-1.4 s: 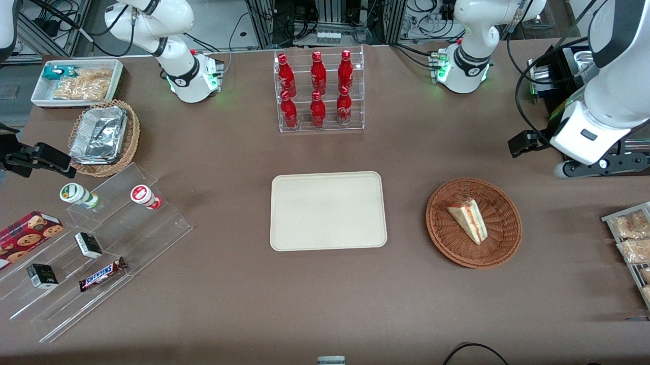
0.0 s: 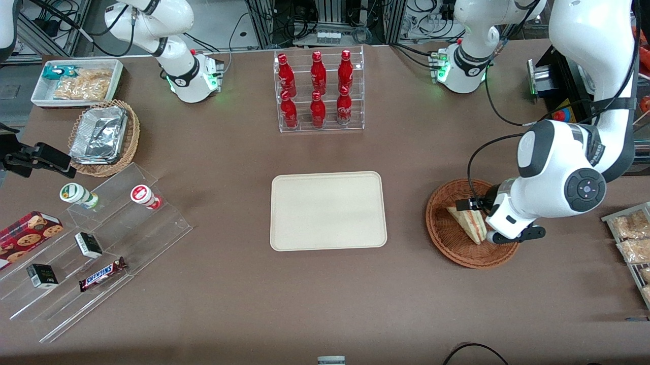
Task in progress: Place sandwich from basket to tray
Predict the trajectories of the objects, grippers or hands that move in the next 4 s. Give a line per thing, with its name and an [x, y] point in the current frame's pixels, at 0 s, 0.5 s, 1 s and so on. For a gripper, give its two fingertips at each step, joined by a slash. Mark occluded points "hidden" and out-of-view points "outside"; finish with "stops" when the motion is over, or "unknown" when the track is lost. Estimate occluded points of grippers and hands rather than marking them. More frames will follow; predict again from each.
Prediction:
triangular sandwich: [468, 220] [468, 221] [467, 221] [466, 222] [420, 223] [367, 219] [340, 218] stops
right gripper: [483, 227]/[496, 225] [477, 226]/[489, 224] [471, 226]/[483, 222] [465, 225]/[476, 221] [416, 228]/[428, 227] [361, 225]/[374, 225] [332, 225]/[347, 225] [356, 223]/[371, 222] [460, 215]/[475, 213]

